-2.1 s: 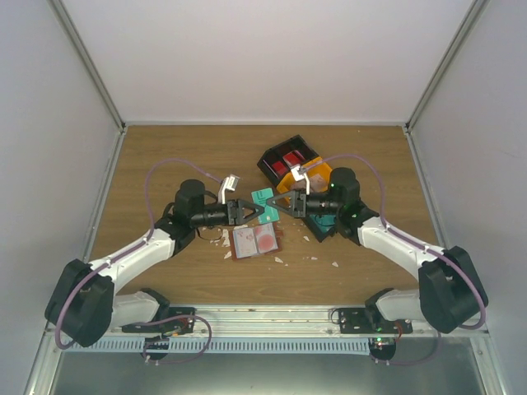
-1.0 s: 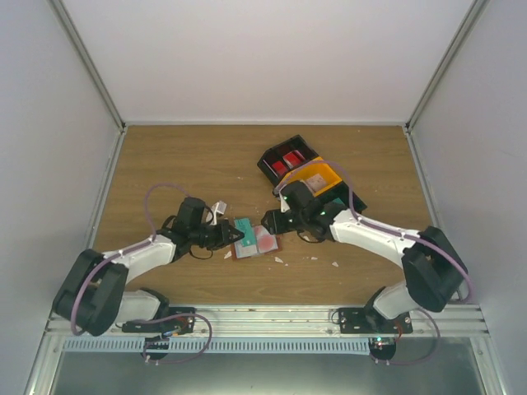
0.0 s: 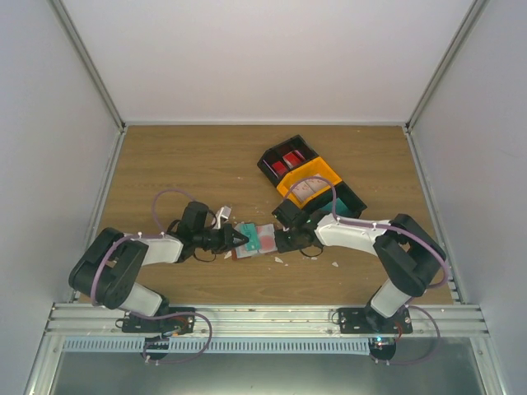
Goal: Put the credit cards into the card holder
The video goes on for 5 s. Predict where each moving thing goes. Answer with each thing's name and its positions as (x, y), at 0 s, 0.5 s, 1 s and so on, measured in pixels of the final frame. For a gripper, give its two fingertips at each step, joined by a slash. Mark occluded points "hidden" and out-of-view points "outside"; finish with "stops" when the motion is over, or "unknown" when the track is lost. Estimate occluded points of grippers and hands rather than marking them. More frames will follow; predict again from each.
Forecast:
teal credit card: (250, 237) (251, 241) (254, 239) (258, 242) (262, 242) (264, 239) (263, 238) (259, 239) (254, 241) (249, 242) (253, 239)
robot's left gripper: (247, 240)/(247, 240) (248, 244)/(248, 244) (249, 242)/(250, 242) (256, 245)/(257, 245) (258, 246)/(259, 245) (261, 241)/(262, 240) (260, 239)/(260, 238) (256, 242)/(256, 241) (251, 243)/(251, 243) stops
robot's right gripper: (277, 245)/(288, 242) (276, 244)/(286, 242) (273, 244)/(281, 243) (274, 244)/(281, 243) (274, 244)/(281, 243) (272, 244)/(281, 243) (273, 244)/(281, 243) (275, 245)/(279, 244) (276, 245)/(276, 245) stops

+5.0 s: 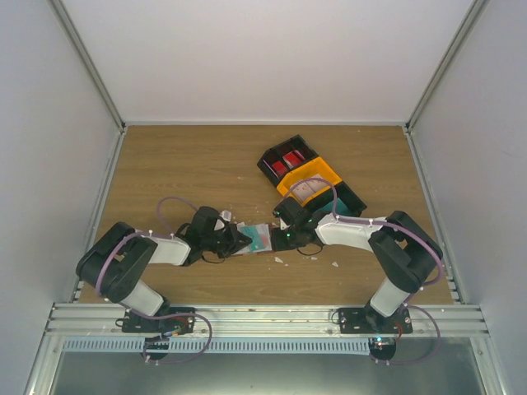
robot's left gripper: (250, 241)/(250, 240) (252, 242)/(252, 242) (256, 242)/(257, 240) (253, 246)/(258, 242) (248, 238)/(255, 235) (245, 237)/(253, 233) (243, 237)/(251, 234) (249, 236)/(256, 233) (251, 234)/(258, 231) (234, 223)/(248, 219) (221, 238)/(231, 233)
robot's right gripper: (274, 244)/(275, 244) (274, 244)/(275, 244) (274, 244)/(275, 244) (274, 244)/(275, 244) (273, 244)/(274, 244) (272, 243)/(274, 243) (272, 243)/(273, 243) (271, 243)/(272, 243) (274, 242)/(277, 242) (265, 223)/(274, 221) (248, 240)/(254, 238)

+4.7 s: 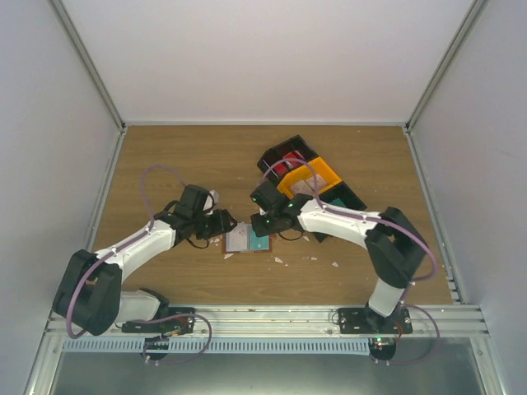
robot's left gripper: (223, 228)/(237, 223) (224, 240)/(233, 235) (227, 239)/(234, 236) (233, 239)/(239, 236) (243, 240)/(249, 237) (258, 239)/(267, 236) (253, 221)/(265, 219) (231, 210)/(244, 208) (226, 205)/(240, 202) (228, 210)/(241, 206) (228, 210)/(241, 207)
robot's right gripper: (254, 228)/(263, 225) (247, 240)/(252, 239) (247, 239)/(250, 239) (247, 239)/(250, 238) (266, 225)/(275, 224) (290, 217)/(300, 217) (309, 206)/(323, 206) (305, 184)/(321, 182) (270, 164)/(282, 159) (269, 170)/(272, 169) (269, 167)/(270, 167)

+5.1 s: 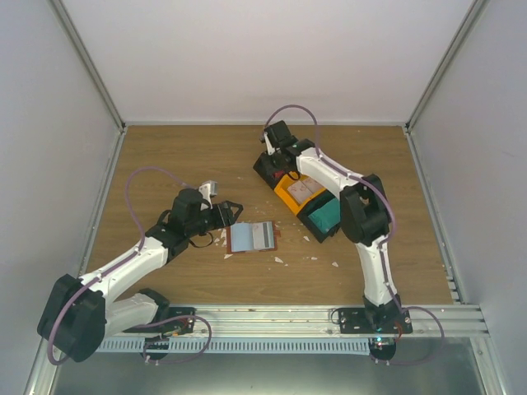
red credit card: (277, 173) (263, 172) (251, 180) (245, 191) (248, 200) (254, 211) (261, 222) (259, 228) (258, 233) (256, 234) (251, 235)
robot's left gripper: (228, 210)/(241, 207) (226, 204)/(239, 201) (236, 194)/(242, 196) (242, 194)/(242, 194) (245, 202)/(246, 202) (243, 203)/(247, 208) (226, 224)/(235, 222) (229, 239)/(235, 237) (229, 242)/(235, 240) stops
robot's right gripper: (270, 162)/(271, 162) (268, 155)/(269, 155) (258, 182)/(258, 182) (251, 189)/(251, 188) (253, 199)/(254, 197) (259, 211)/(259, 211) (266, 223)/(266, 224) (260, 232)/(260, 233) (260, 233)/(261, 233) (257, 235)/(257, 236) (255, 236)/(255, 236)

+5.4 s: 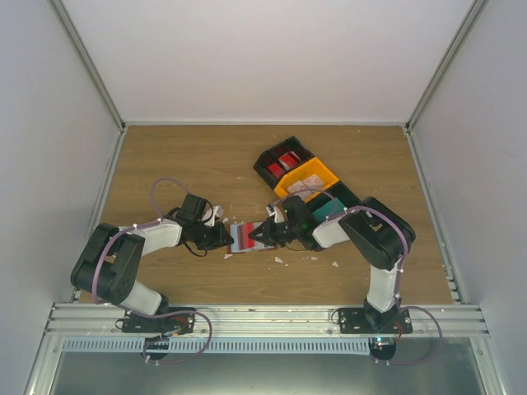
robot's left gripper: (231, 242)/(233, 241) (231, 242)/(233, 241) (228, 241)/(234, 239) (226, 242)/(232, 240) (229, 235)/(239, 232) (240, 235)/(247, 231) (248, 231)/(248, 231) (244, 238)/(244, 238) stops
robot's right gripper: (250, 236)/(250, 236) (247, 236)/(248, 236) (249, 238)/(250, 238) (250, 236)/(250, 236) (264, 227)/(264, 227) (257, 225)/(257, 225) (256, 229)/(257, 229) (270, 226)/(280, 227) (272, 234)/(284, 233) stops

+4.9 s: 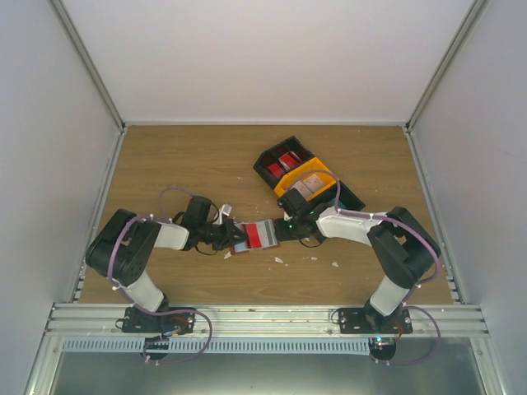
robot's right gripper: (276, 234)/(283, 233) (272, 234)/(282, 232) (270, 237)/(283, 234) (271, 235)/(281, 233) (272, 235)/(281, 233) (270, 233)/(278, 231) (270, 233)/(278, 231) (269, 232)/(277, 231) (267, 232)/(275, 231) (266, 233)/(273, 233) (263, 240)/(269, 240)

